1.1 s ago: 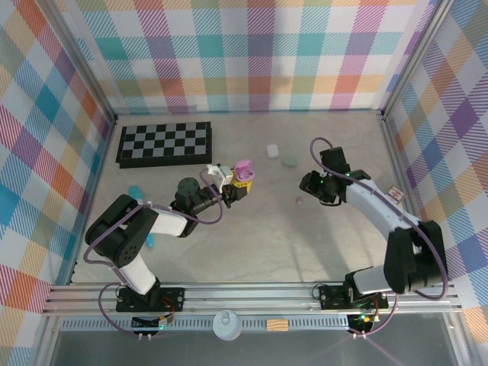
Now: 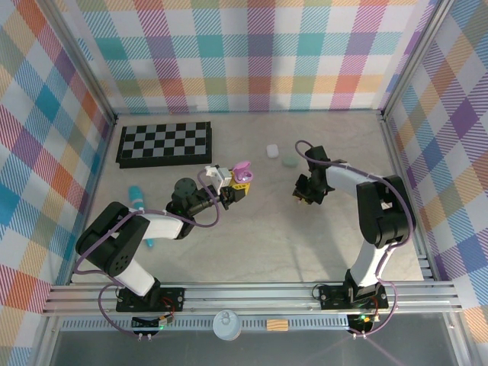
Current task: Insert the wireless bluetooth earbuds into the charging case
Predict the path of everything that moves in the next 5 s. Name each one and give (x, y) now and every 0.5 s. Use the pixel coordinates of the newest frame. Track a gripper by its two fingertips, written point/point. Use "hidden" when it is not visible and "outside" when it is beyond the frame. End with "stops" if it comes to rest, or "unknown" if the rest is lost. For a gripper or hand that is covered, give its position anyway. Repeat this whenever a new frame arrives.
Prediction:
pink earbud: (299, 201) hidden (258, 177) (253, 178) (247, 180) stops
robot's right gripper: (297, 197)/(300, 199) (295, 192)/(297, 193) (270, 173)/(273, 173) (252, 179)/(254, 178) (249, 178)/(250, 177) (249, 177)/(252, 174) (249, 176)/(255, 172) (254, 174)/(262, 170) (255, 176)/(264, 173) (253, 175)/(261, 172) (249, 165)/(261, 159)

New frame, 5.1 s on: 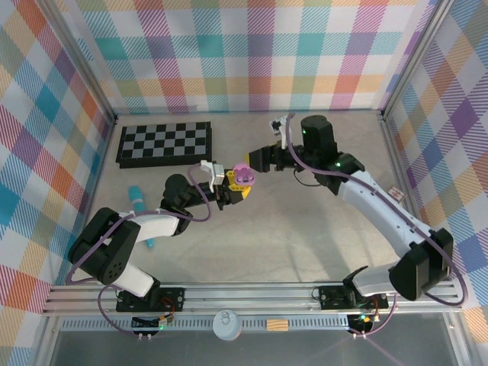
pink charging case: (244, 175) (243, 176) (242, 174) (240, 172) (240, 172) (242, 174) (261, 179) (276, 189) (284, 194) stops
robot's left gripper: (247, 177)/(250, 186) (246, 176)/(248, 184) (246, 173)/(248, 182) (244, 170)/(247, 178) (242, 165)/(247, 179) (237, 161)/(248, 183) (235, 178)/(247, 202) (242, 197)/(252, 221) (214, 176)/(235, 194) (163, 182)/(190, 187) (156, 181)/(181, 180)
robot's right gripper: (246, 157)/(259, 152) (240, 160)/(256, 155) (244, 165)/(256, 168) (240, 169)/(241, 174) (241, 171)/(242, 174) (242, 173)/(243, 176) (264, 172)/(268, 175) (274, 190)/(278, 193) (286, 182)/(302, 190) (321, 173)/(348, 176) (324, 178)/(349, 179)

